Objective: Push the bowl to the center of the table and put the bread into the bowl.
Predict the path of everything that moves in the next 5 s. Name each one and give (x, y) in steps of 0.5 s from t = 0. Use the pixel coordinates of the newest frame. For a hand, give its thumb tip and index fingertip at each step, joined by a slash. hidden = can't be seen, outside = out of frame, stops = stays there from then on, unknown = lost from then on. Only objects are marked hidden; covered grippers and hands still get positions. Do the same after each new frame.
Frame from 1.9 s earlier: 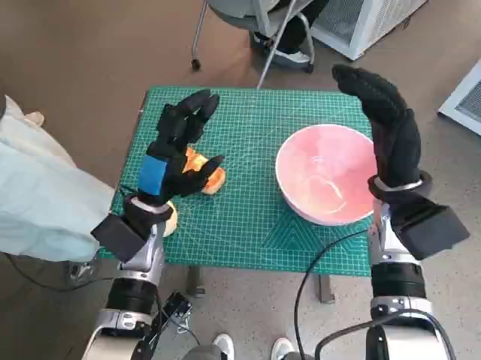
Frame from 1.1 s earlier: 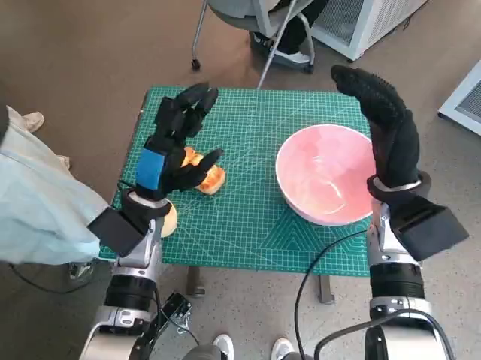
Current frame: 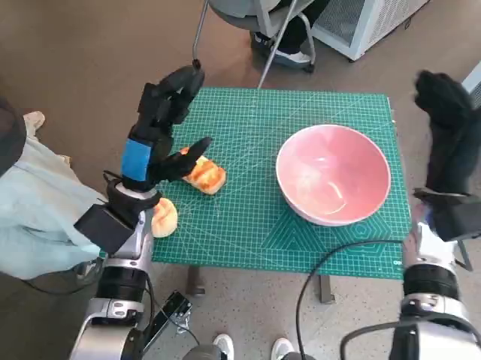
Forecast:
pink bowl: (332, 175) (332, 175) (332, 175) (331, 174) (322, 173) (304, 170) (290, 167) (281, 165) stops
hand on the left: (210, 139)/(202, 73) (208, 138)/(199, 70) (208, 136)/(200, 69) (205, 140)/(196, 74) (199, 144)/(190, 78) (192, 148)/(183, 82) (189, 150)/(179, 86) (189, 153)/(177, 90) (183, 152)/(171, 90) (187, 148)/(180, 79) (190, 151)/(194, 83)
hand on the right: (479, 110)/(422, 74) (478, 124)/(436, 107) (448, 147)/(416, 139) (441, 158)/(407, 146) (432, 161)/(397, 144) (419, 152)/(384, 135) (404, 145)/(370, 130) (397, 133)/(363, 121) (417, 87)/(377, 70) (397, 77)/(323, 55) (395, 95)/(320, 63)

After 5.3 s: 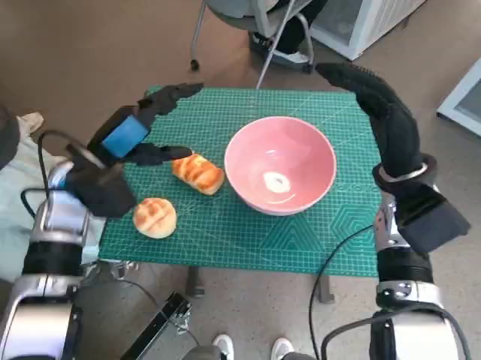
oblong bread roll: (200, 171) (200, 171) (200, 171) (200, 171) (200, 171) (198, 171) (190, 168) (194, 153) (222, 126) (253, 127) (276, 162)
hand on the left: (191, 152)/(202, 85) (180, 166)/(201, 116) (179, 170)/(200, 126) (181, 174)/(203, 136) (188, 180)/(211, 148) (190, 183)/(211, 158) (183, 179)/(199, 158) (186, 165)/(203, 140) (213, 142)/(234, 108) (240, 142)/(267, 108) (260, 173)/(293, 145)
hand on the right: (394, 106)/(318, 67) (392, 112)/(314, 72) (394, 114)/(317, 74) (397, 117)/(321, 76) (399, 122)/(324, 80) (401, 124)/(326, 83) stops

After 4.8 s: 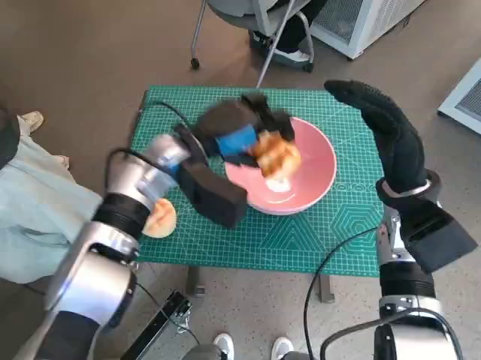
oblong bread roll: (274, 153) (279, 176) stops
round bread bun: (156, 217) (156, 217) (156, 217) (156, 217) (156, 217) (156, 217) (156, 217) (156, 217) (162, 196) (169, 176) (184, 155)
hand on the left: (257, 164)/(289, 135) (264, 187)/(298, 160) (262, 182)/(303, 142) (220, 187)/(258, 141) (177, 192)/(212, 140) (148, 203)/(182, 146) (144, 221)/(177, 166) (149, 233)/(183, 188) (153, 213)/(187, 172) (158, 194)/(192, 155) (172, 174)/(206, 137)

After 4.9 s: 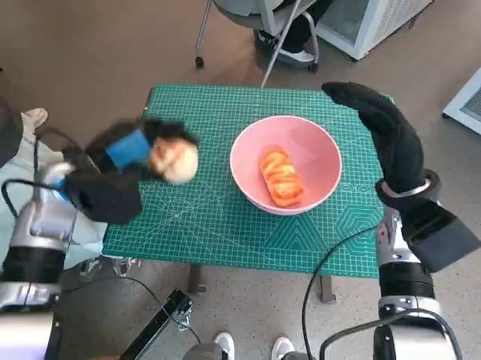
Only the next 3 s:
round bread bun: (174, 159) (224, 138) (251, 144) (257, 167) (262, 182) stops
hand on the left: (162, 178)/(195, 142) (214, 158)/(250, 120) (241, 165)/(280, 126) (247, 172)/(288, 126) (256, 158)/(292, 106) (259, 125)/(275, 66) (257, 128)/(247, 48)
hand on the right: (401, 124)/(324, 87) (401, 124)/(323, 88) (404, 125)/(325, 87) (407, 125)/(328, 86) (409, 124)/(331, 85) (408, 124)/(330, 84) (416, 119)/(333, 74)

